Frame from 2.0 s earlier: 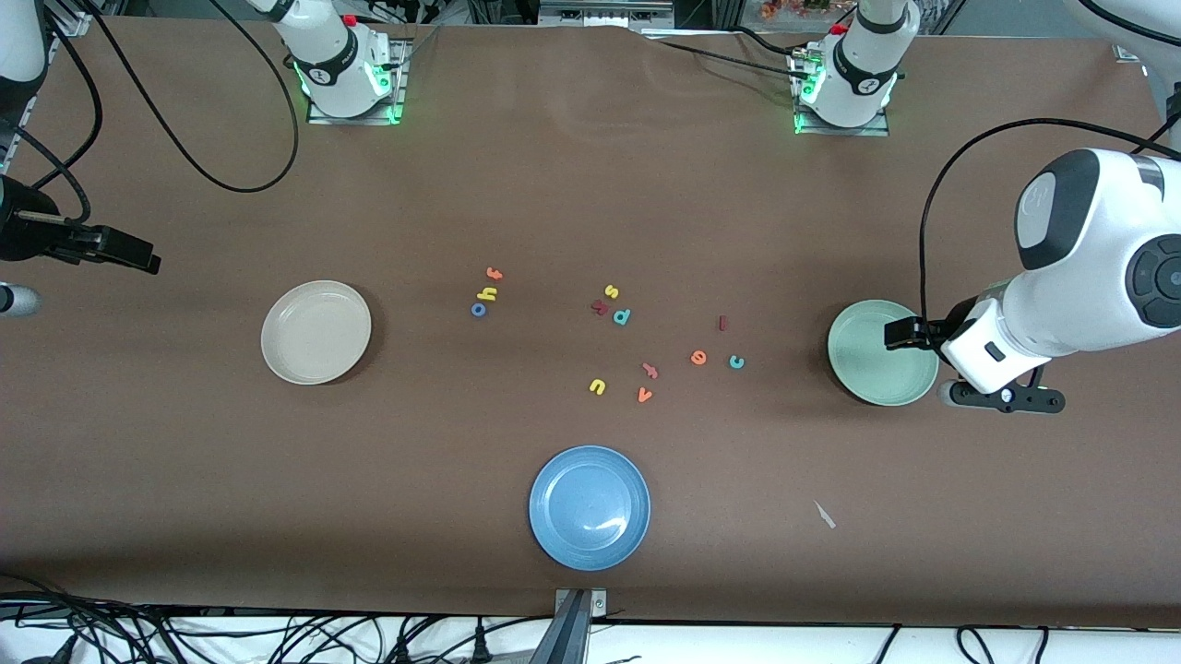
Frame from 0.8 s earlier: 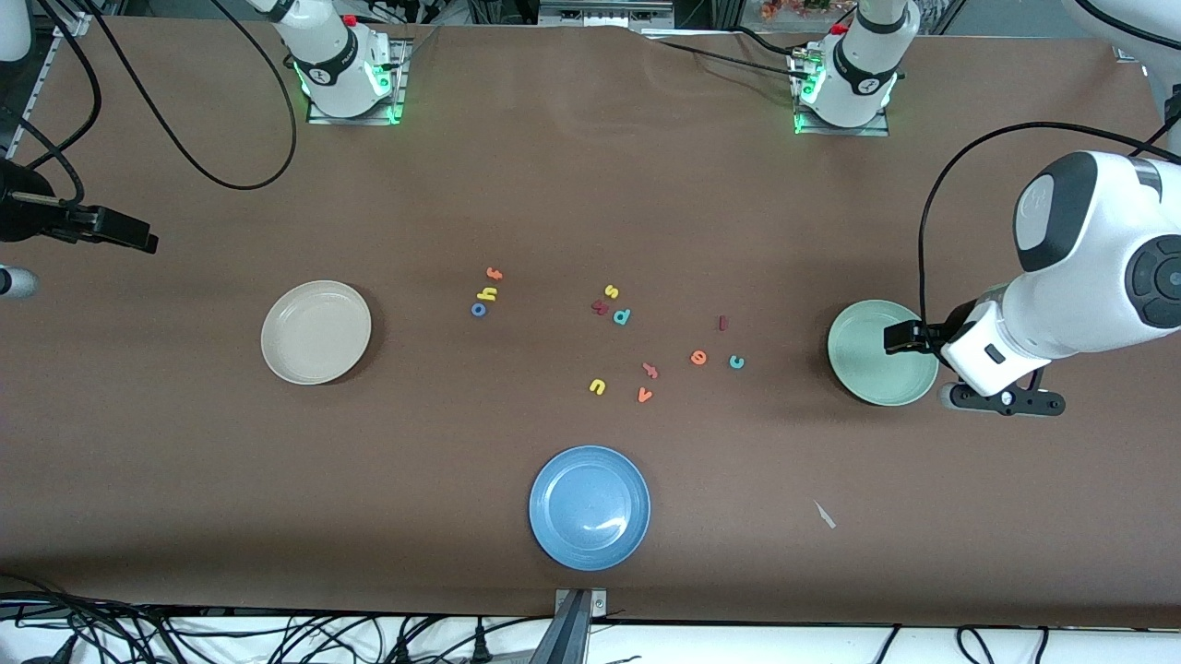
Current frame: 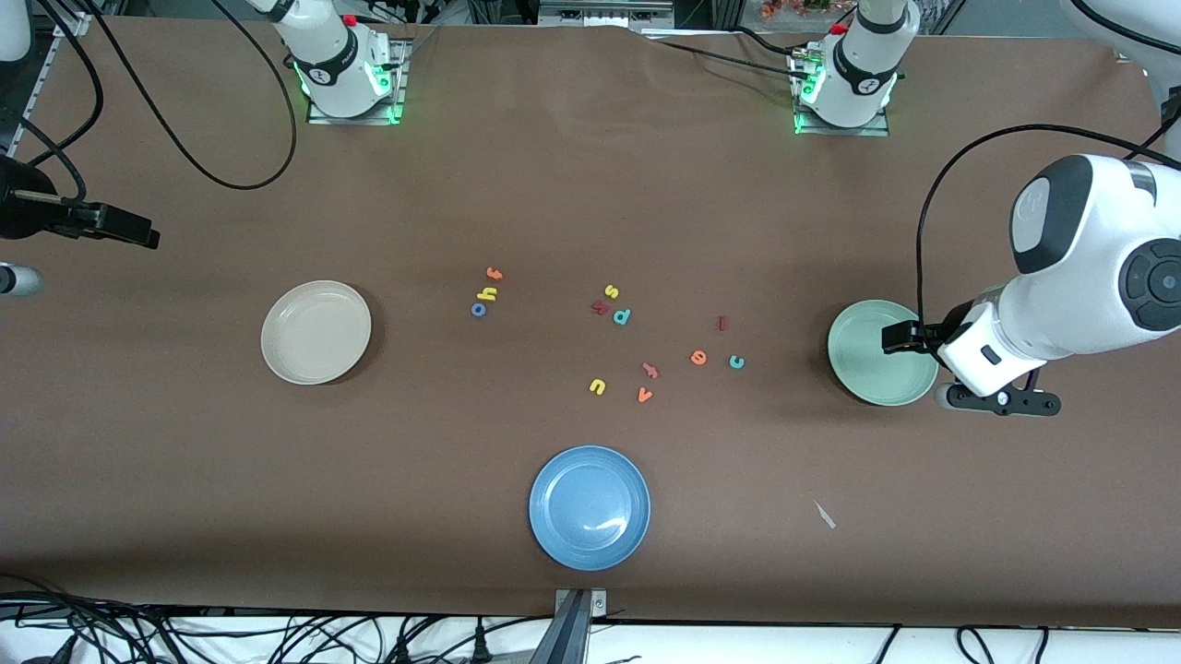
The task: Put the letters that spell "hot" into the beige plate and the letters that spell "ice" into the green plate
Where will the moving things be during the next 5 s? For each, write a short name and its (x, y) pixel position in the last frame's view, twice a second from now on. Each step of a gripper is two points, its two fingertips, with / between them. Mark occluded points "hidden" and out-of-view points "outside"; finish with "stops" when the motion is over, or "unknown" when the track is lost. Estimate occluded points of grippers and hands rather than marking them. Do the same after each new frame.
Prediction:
robot's left gripper: (888, 346)/(950, 352) (906, 319)/(972, 326) (970, 286)/(1044, 297) (969, 289)/(1042, 300) (953, 292)/(1022, 304) (954, 298)/(1022, 309) stops
robot's right gripper: (84, 232)/(155, 241) (91, 233)/(160, 241) (102, 246)/(170, 252) (124, 245)/(192, 248) (135, 234)/(204, 234) (132, 247)/(200, 248) (133, 248)/(201, 249) (132, 248)/(201, 249) (132, 248)/(201, 249) (127, 248)/(197, 250) (116, 248)/(188, 251)

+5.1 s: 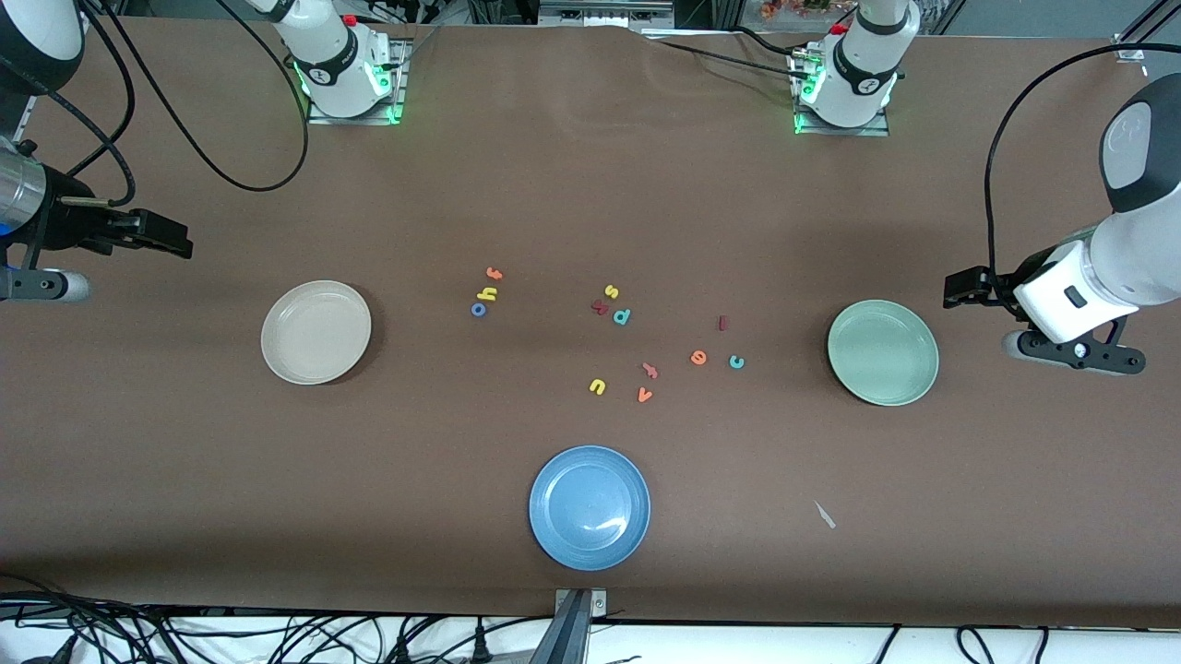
robot's left gripper: (948, 300)/(1016, 312) (948, 300)/(1016, 312) (948, 300)/(1015, 312) (947, 301)/(1015, 313) (946, 301)/(1013, 313) (944, 305)/(1012, 317) (914, 327)/(975, 334) (768, 356)/(821, 346) (730, 381)/(770, 364) (722, 369)/(754, 355) (720, 364)/(743, 354)
robot's right gripper: (116, 248)/(188, 251) (113, 250)/(185, 253) (119, 261)/(190, 262) (222, 329)/(281, 329) (341, 324)/(395, 332) (414, 317)/(461, 329) (438, 309)/(482, 320) (450, 310)/(493, 320) (456, 308)/(497, 315) (471, 311)/(488, 313) (429, 320)/(446, 321)

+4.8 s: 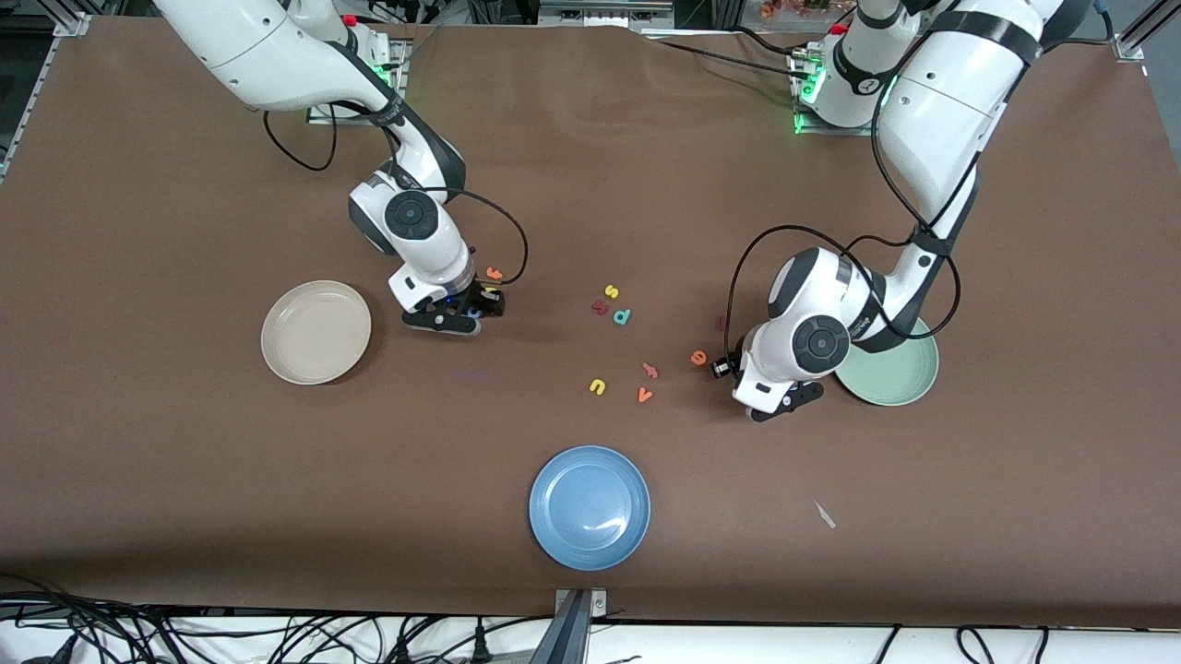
blue letter o: (478, 310) hidden hidden hidden hidden (310, 339) (310, 339) (310, 339) (310, 339) (310, 339) hidden
yellow letter h: (487, 293) (487, 293) (487, 293) (487, 293) (487, 293) (487, 293) hidden hidden hidden (484, 295) (430, 308)
robot's left gripper: (719, 364)/(746, 353) (722, 363)/(740, 356) (725, 362)/(736, 357) (787, 345)/(800, 343) (872, 318)/(885, 318) (873, 316)/(900, 317) (835, 327)/(885, 327) (743, 330)/(791, 322) (724, 334)/(769, 324) stops
robot's right gripper: (468, 313)/(484, 315) (358, 326)/(377, 326) (292, 327)/(319, 324) (290, 324)/(339, 320) (329, 323)/(376, 323) (379, 309)/(426, 315) (456, 294)/(500, 305) (464, 302)/(504, 312) (470, 287)/(508, 295) (477, 295)/(495, 298) (422, 309)/(440, 313)

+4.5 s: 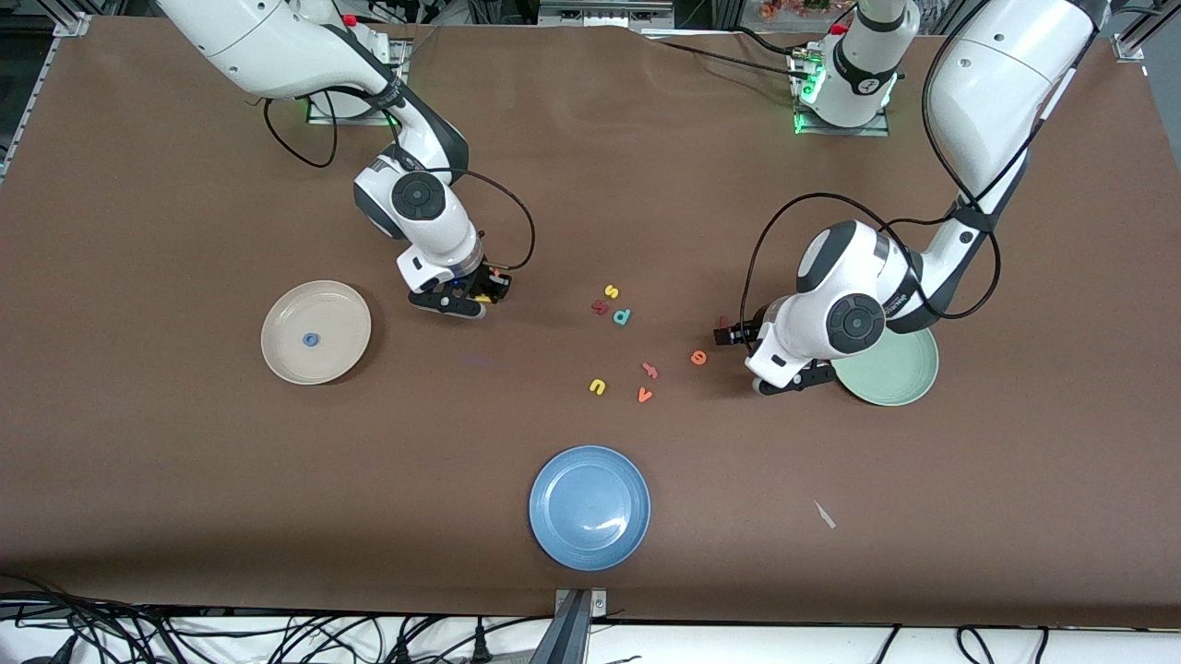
yellow letter h: (484, 295) (427, 309) (370, 323) (327, 334) stops
orange letter t: (493, 273) (493, 273) (493, 273) (493, 273) hidden hidden (493, 273) (491, 274) (460, 288) (412, 304) (363, 316)
robot's left gripper: (723, 333)/(769, 324) (723, 333)/(768, 324) (720, 330)/(764, 321) (700, 324)/(742, 315) (696, 321)/(734, 313) (700, 323)/(733, 318) (704, 322)/(726, 318) (715, 321)/(718, 320) (764, 326)/(768, 325) (850, 332)/(854, 332) (846, 330)/(866, 331)
robot's right gripper: (477, 295)/(494, 299) (416, 310)/(435, 313) (314, 325)/(335, 325) (312, 318)/(349, 318) (408, 290)/(445, 298) (478, 272)/(512, 282) (476, 269)/(509, 278) (475, 269)/(504, 277) (475, 279)/(491, 283) (379, 307)/(397, 309) (321, 314)/(346, 315)

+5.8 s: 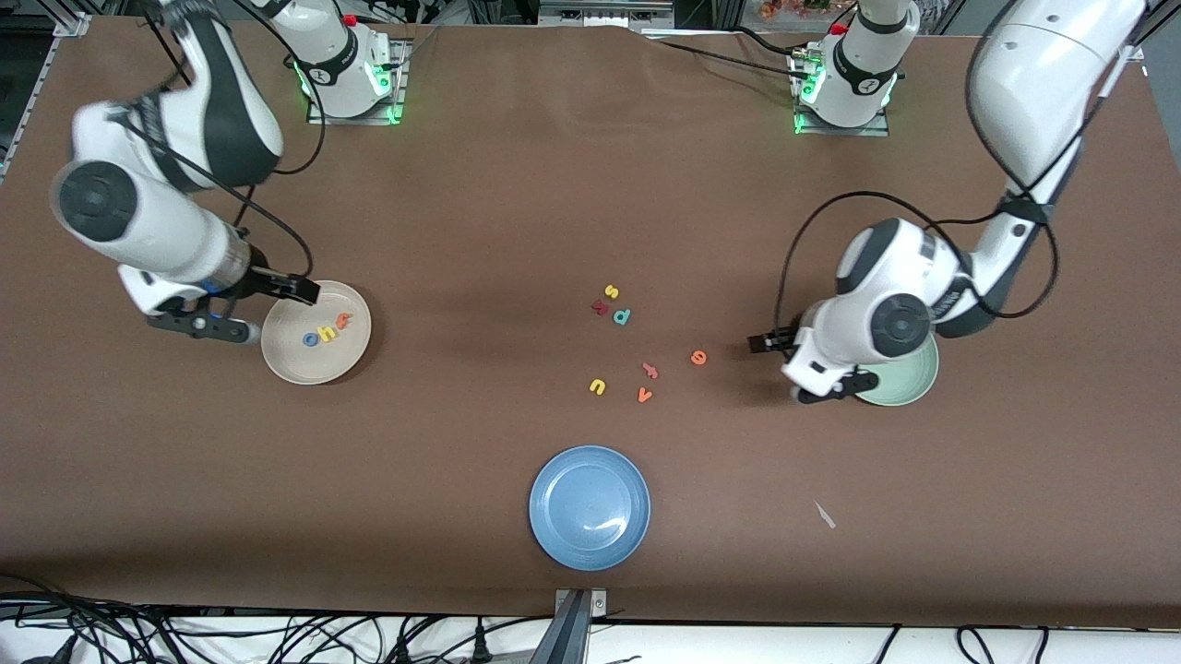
robot's left gripper: (755, 341)/(804, 330) (689, 356)/(732, 337) (686, 367)/(724, 347) (680, 360)/(712, 345) (685, 358)/(707, 348) (692, 359)/(704, 354) (746, 358)/(759, 353) (851, 336)/(866, 335) (874, 349)/(890, 349) (860, 361)/(902, 361) (849, 367)/(905, 369)
robot's right gripper: (250, 287)/(307, 298) (161, 250)/(225, 257) (133, 231)/(200, 239) (148, 243)/(212, 251) (155, 251)/(218, 258) stops

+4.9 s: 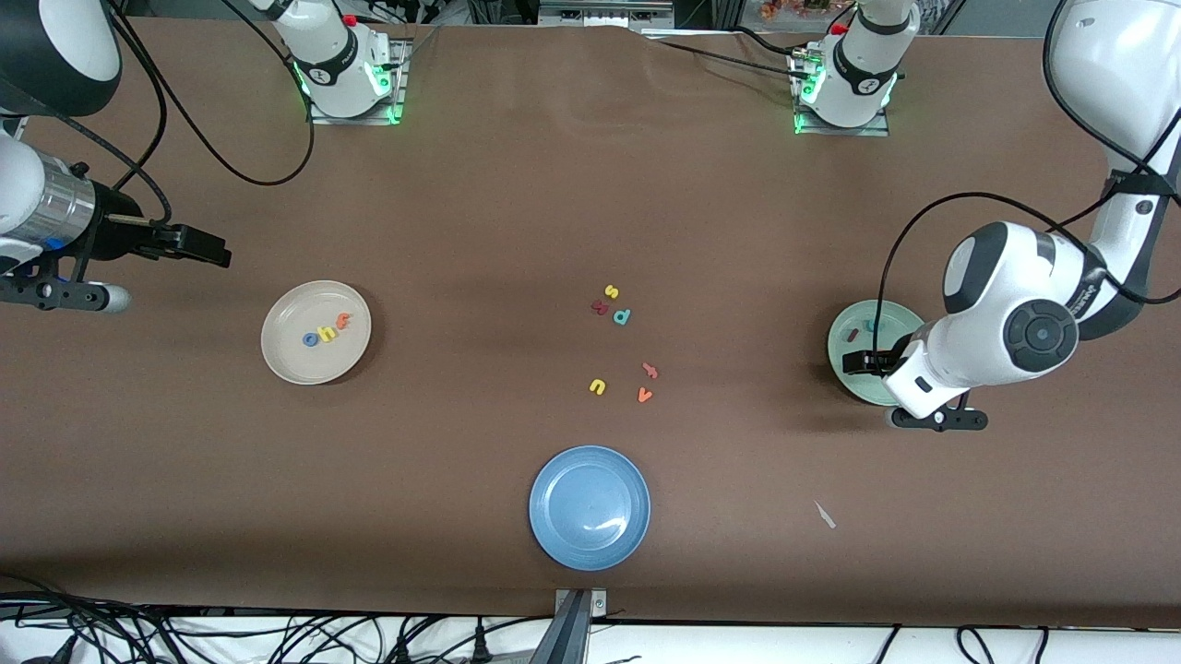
robot's left gripper: (851, 367)/(906, 369) (820, 364)/(876, 364) (833, 370)/(889, 368) (844, 373)/(901, 371) (845, 372)/(902, 370) (854, 373)/(912, 371) (895, 358)/(958, 359) (925, 342)/(991, 347) stops
robot's right gripper: (162, 253)/(226, 260) (162, 253)/(226, 260) (162, 253)/(226, 260) (164, 255)/(227, 261) (164, 255)/(227, 261) (164, 256)/(227, 263) (169, 281)/(232, 286) (155, 270)/(220, 272) (132, 236)/(201, 237) (112, 220)/(184, 223) (129, 219)/(199, 222)

